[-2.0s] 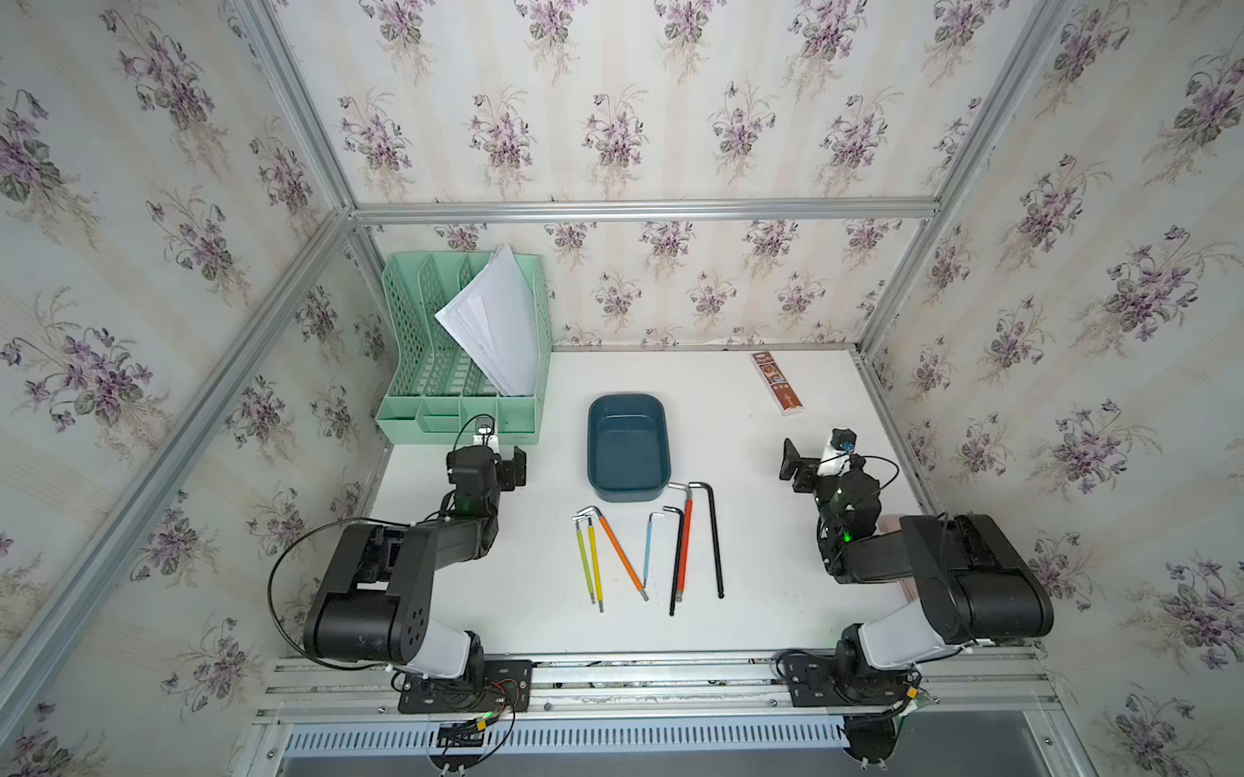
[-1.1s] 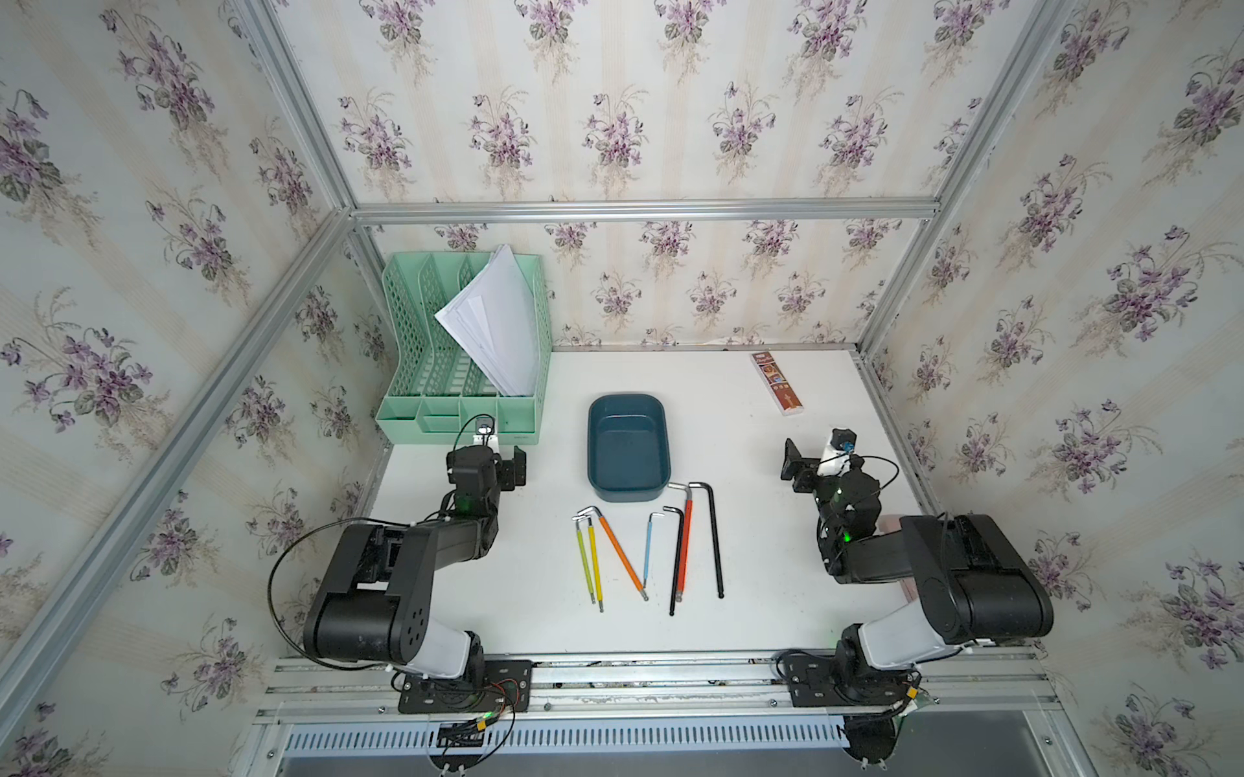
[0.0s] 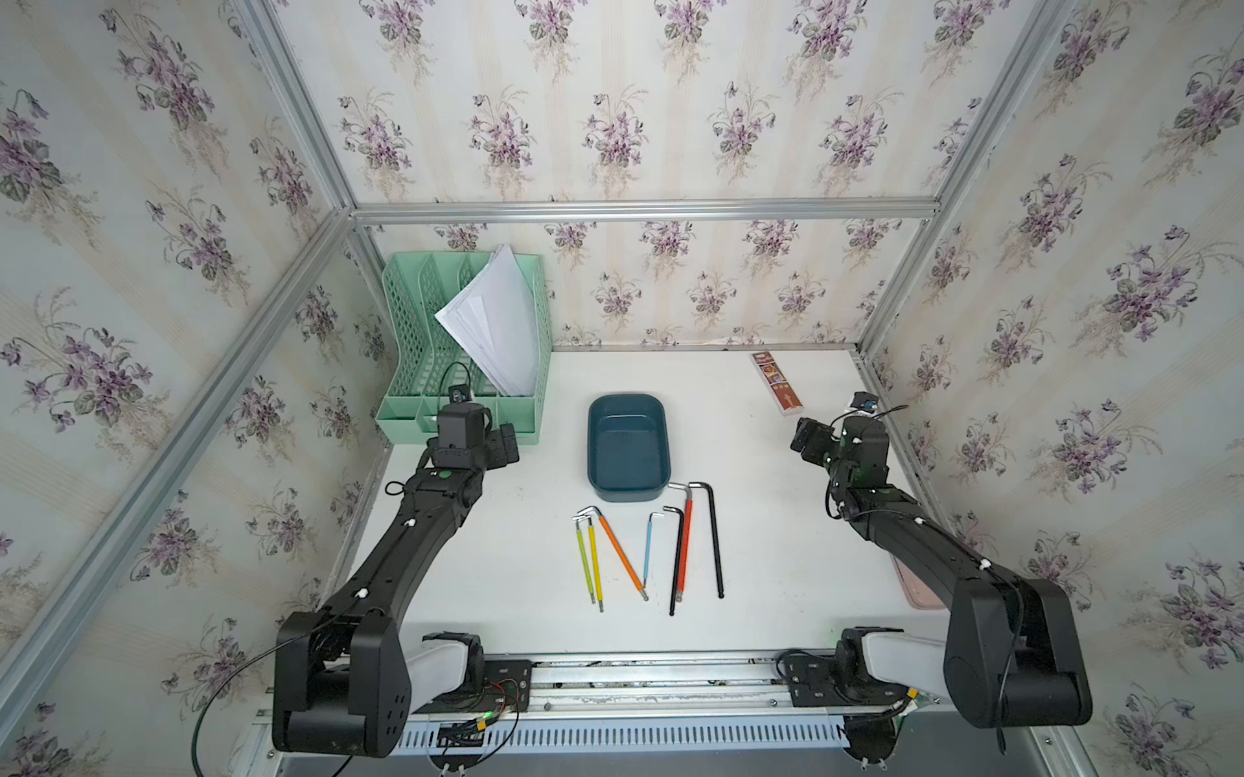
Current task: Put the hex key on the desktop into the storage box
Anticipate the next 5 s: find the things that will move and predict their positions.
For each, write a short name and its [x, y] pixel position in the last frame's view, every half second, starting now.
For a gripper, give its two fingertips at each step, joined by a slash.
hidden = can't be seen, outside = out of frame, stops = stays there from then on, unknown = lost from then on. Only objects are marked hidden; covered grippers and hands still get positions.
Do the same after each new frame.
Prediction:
large black hex key: [713, 536] [713, 536] [713, 536] [713, 536] [713, 536] [713, 536] [712, 535] [714, 537] [724, 527] [712, 489] [686, 447]
robot's left gripper: [454, 443]/[505, 433] [503, 444]/[550, 438] [537, 445]/[581, 441] [551, 449]/[592, 446] [555, 451]/[595, 451] [553, 450]/[594, 451] [549, 445]/[591, 446] [544, 446]/[587, 446] [542, 442]/[586, 442] [540, 437]/[584, 435] [541, 425]/[585, 425]
robot's right gripper: [802, 419]/[843, 432] [769, 443]/[798, 452] [733, 475]/[759, 479] [720, 498]/[741, 499] [712, 516]/[735, 516] [707, 516]/[731, 516] [704, 525]/[720, 524] [707, 517]/[710, 517] [721, 507]/[724, 507] [721, 464]/[725, 465] [693, 414]/[696, 414]

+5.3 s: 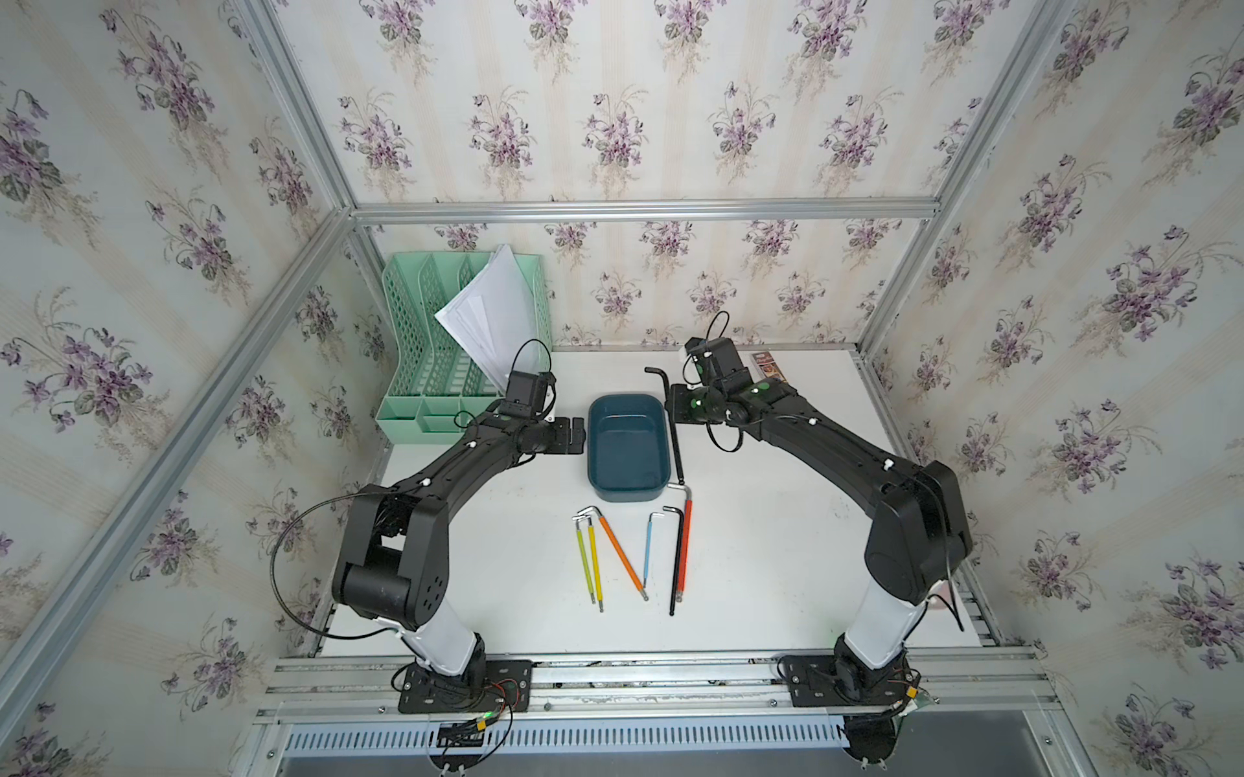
large black hex key: [671, 422] [643, 426] [635, 439] [636, 449] stops
red hex key: [684, 540] [684, 540] [684, 540] [684, 540] [684, 540] [684, 540] [684, 540] [698, 546] [701, 544] [700, 542] [711, 548]
robot's left gripper: [541, 436]/[584, 436] [543, 430]/[586, 428] [542, 433]/[585, 428] [545, 436]/[588, 432] [549, 436]/[592, 431] [550, 443]/[594, 438] [558, 447]/[599, 440] [564, 451]/[604, 442] [558, 449]/[600, 442] stops
robot's right gripper: [666, 401]/[669, 401] [633, 400]/[636, 401] [629, 419]/[632, 419] [625, 429]/[631, 428] [627, 408]/[648, 406] [687, 472]/[707, 471] [681, 519]/[701, 517] [693, 530]/[714, 528] [691, 527]/[711, 525] [695, 515]/[703, 515] [704, 520]/[708, 520]

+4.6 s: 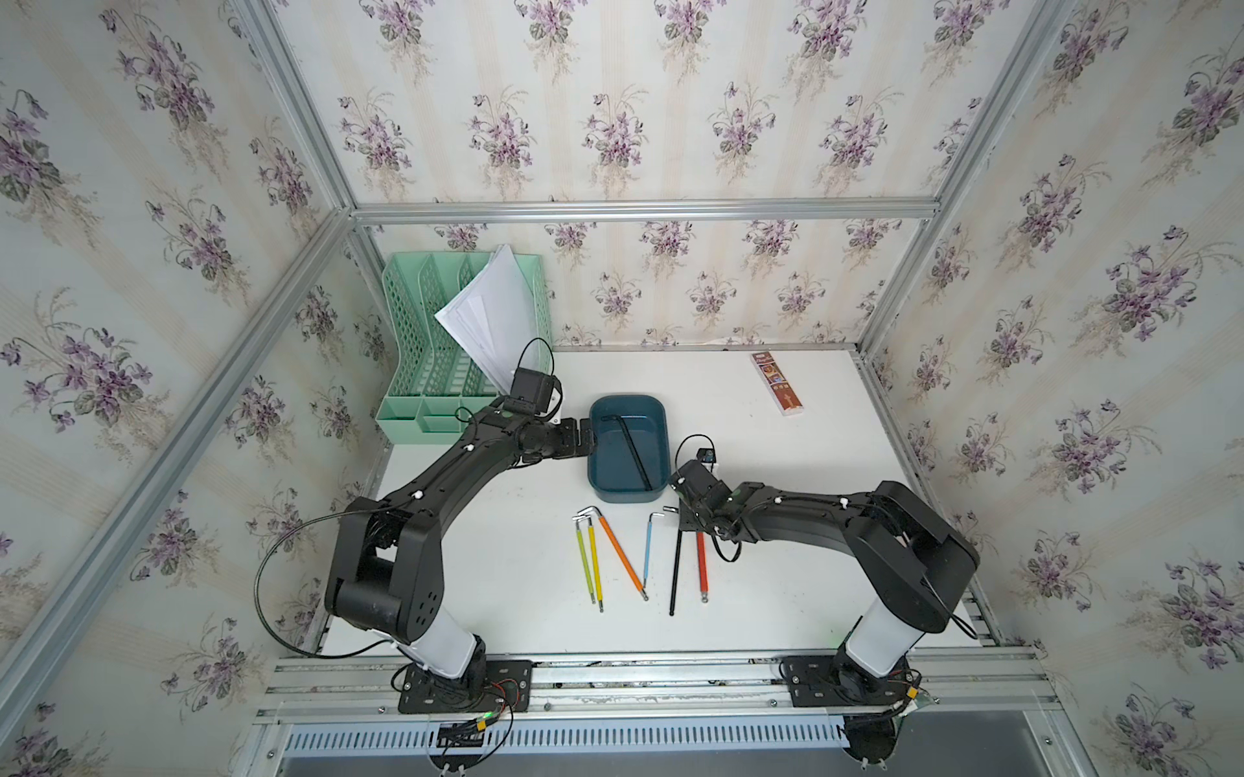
red hex key: [700, 542] [713, 550] [688, 480] [653, 446] [639, 438] [638, 442] stops
robot's right gripper: [697, 514]/[700, 514] [707, 514]/[712, 514] [682, 442]/[686, 442] [641, 408]/[645, 408] [630, 409]/[634, 409] [627, 409]/[631, 408] [627, 414]/[631, 413] [630, 412]/[650, 408] [668, 443]/[713, 440] [685, 507]/[726, 508] [676, 530]/[706, 530]

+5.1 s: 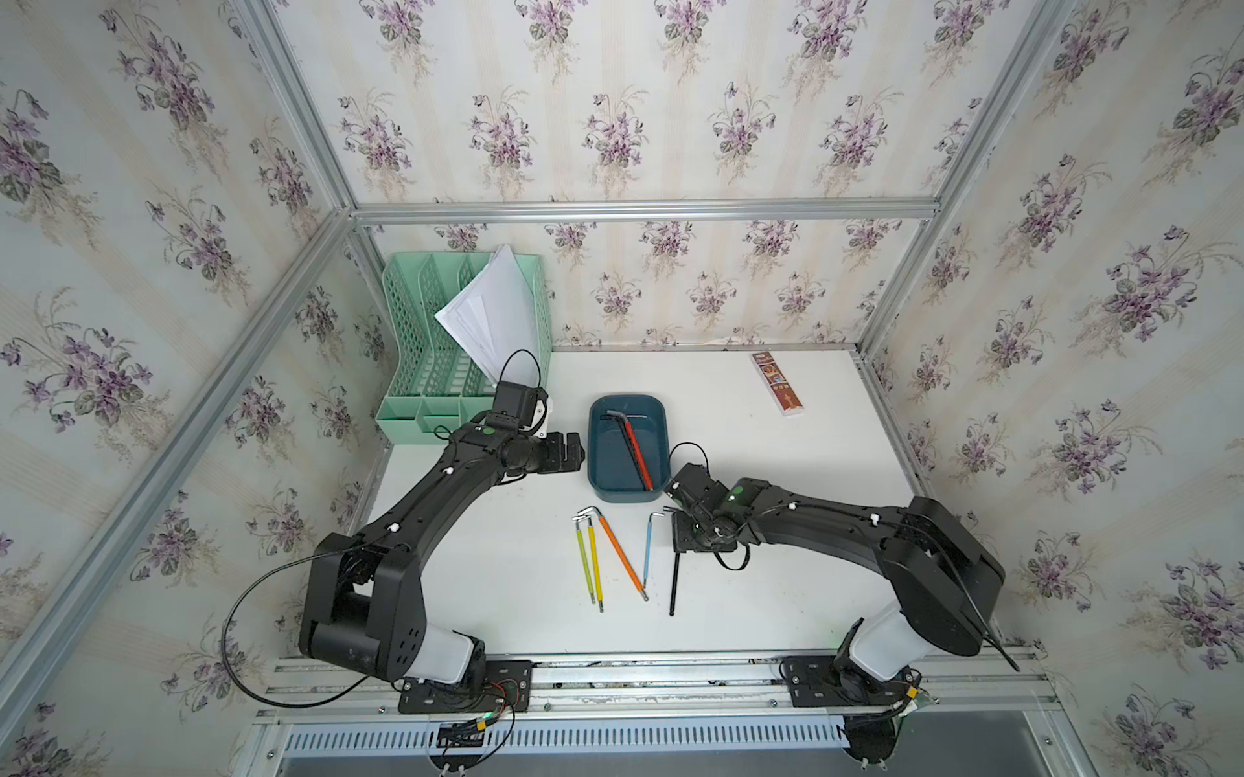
medium black hex key: [676, 557] [676, 557] [675, 557] [685, 557] [703, 541] [691, 485] [645, 450] [626, 445] [612, 455] stops
robot's left gripper: [539, 460]/[583, 456] [538, 460]/[582, 456] [538, 460]/[583, 457] [537, 460]/[582, 457] [537, 459]/[582, 454] [545, 433]/[588, 427] stops
robot's right gripper: [675, 535]/[703, 534] [668, 551]/[694, 548] [668, 552]/[683, 550] [681, 547]/[683, 547] [701, 528]/[704, 528] [689, 457]/[692, 457] [638, 424]/[641, 423] [625, 430]/[628, 429] [617, 431]/[639, 428] [644, 434]/[670, 432] [659, 524]/[689, 522]

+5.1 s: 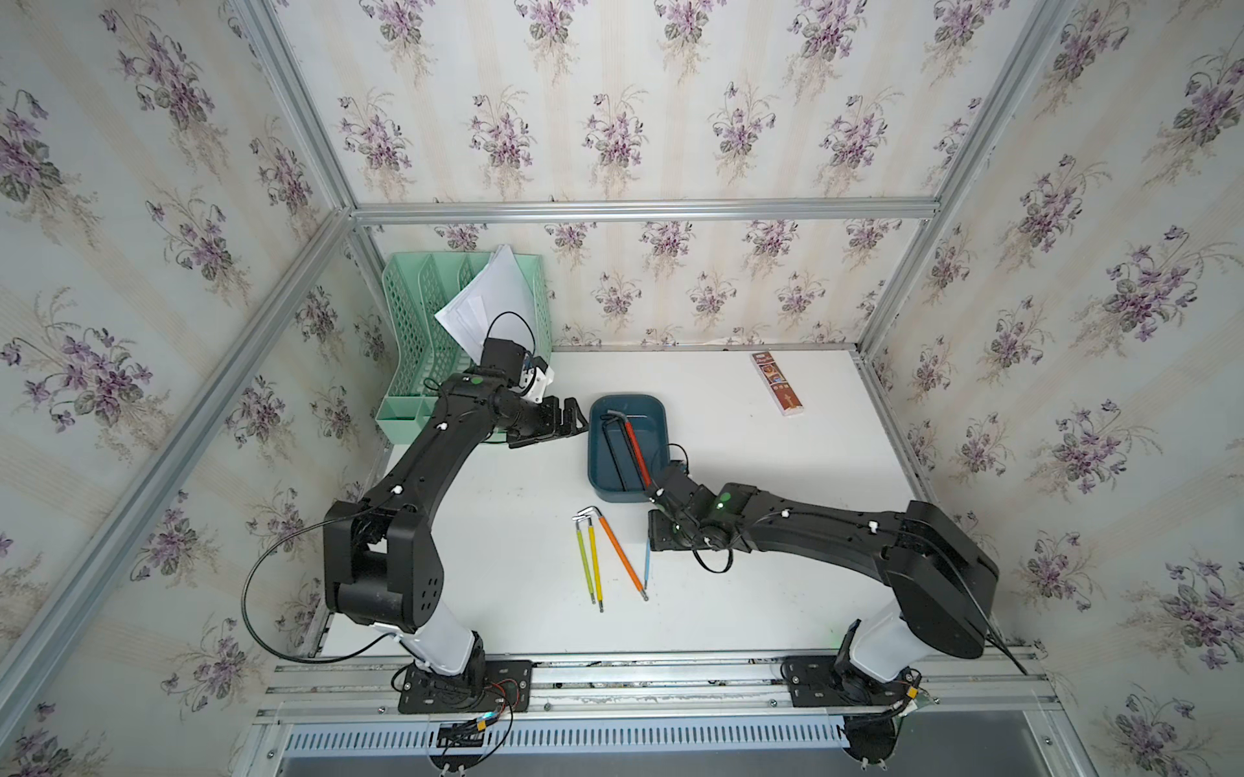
light blue hex key: [647, 550] [656, 551] [669, 552] [666, 551] [673, 558] [678, 542] [663, 510] [641, 479] [624, 455] stops
robot's right gripper: [649, 530]/[678, 528] [644, 540]/[673, 535] [651, 544]/[680, 539] [653, 535]/[662, 533] [665, 539]/[668, 539] [673, 522]/[676, 522] [653, 454]/[656, 454] [622, 416]/[624, 416] [612, 430]/[623, 429] [620, 428]/[645, 425] [630, 475]/[655, 466]

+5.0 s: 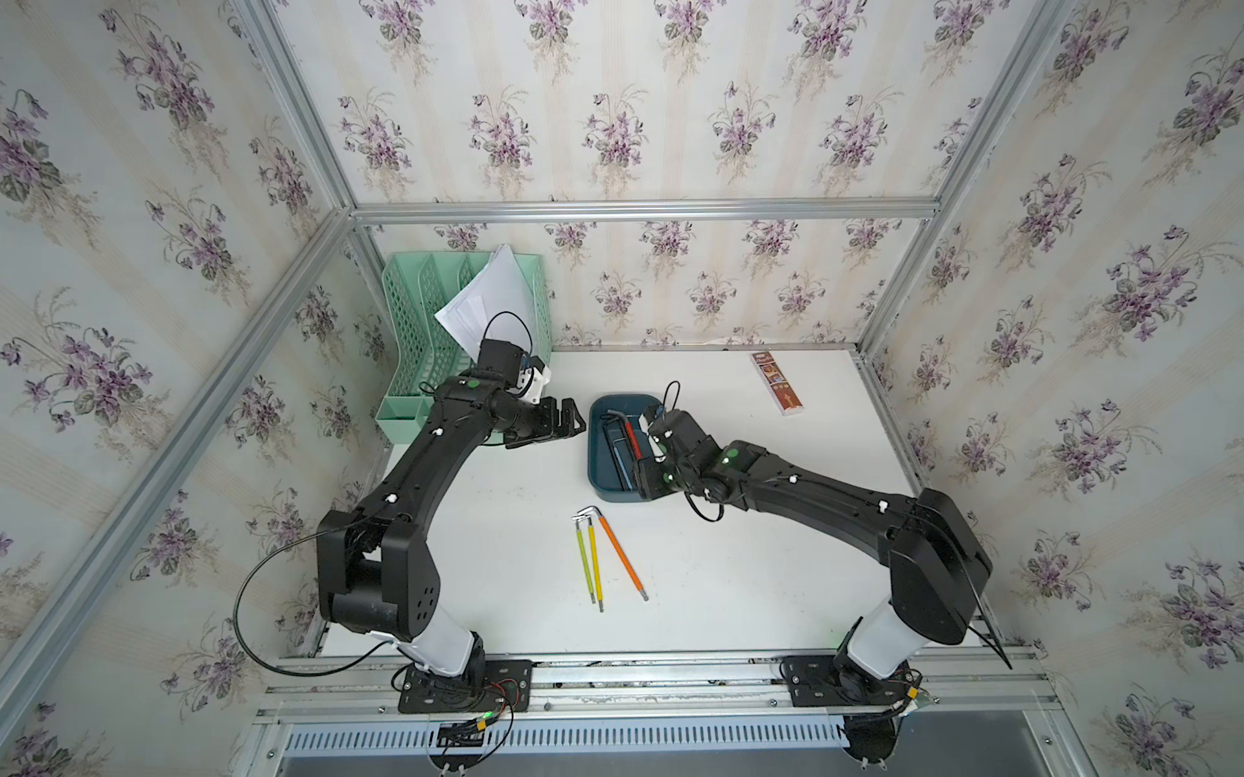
orange hex key: [618, 550] [618, 550] [618, 550] [620, 551] [626, 549] [626, 533] [631, 502] [638, 460] [634, 438] [629, 446] [626, 453]
robot's left gripper: [542, 436]/[584, 427] [540, 436]/[583, 427] [539, 435]/[582, 427] [539, 435]/[581, 426] [536, 433]/[579, 425] [529, 431]/[572, 422] [520, 428]/[564, 419] stops
robot's right gripper: [630, 475]/[655, 466] [606, 541]/[629, 526] [604, 548]/[622, 536] [609, 538]/[610, 537] [614, 536]/[617, 535] [614, 516]/[618, 514] [619, 489]/[623, 488] [640, 435]/[644, 435] [628, 415]/[631, 415] [623, 428]/[633, 427] [629, 433]/[654, 431]

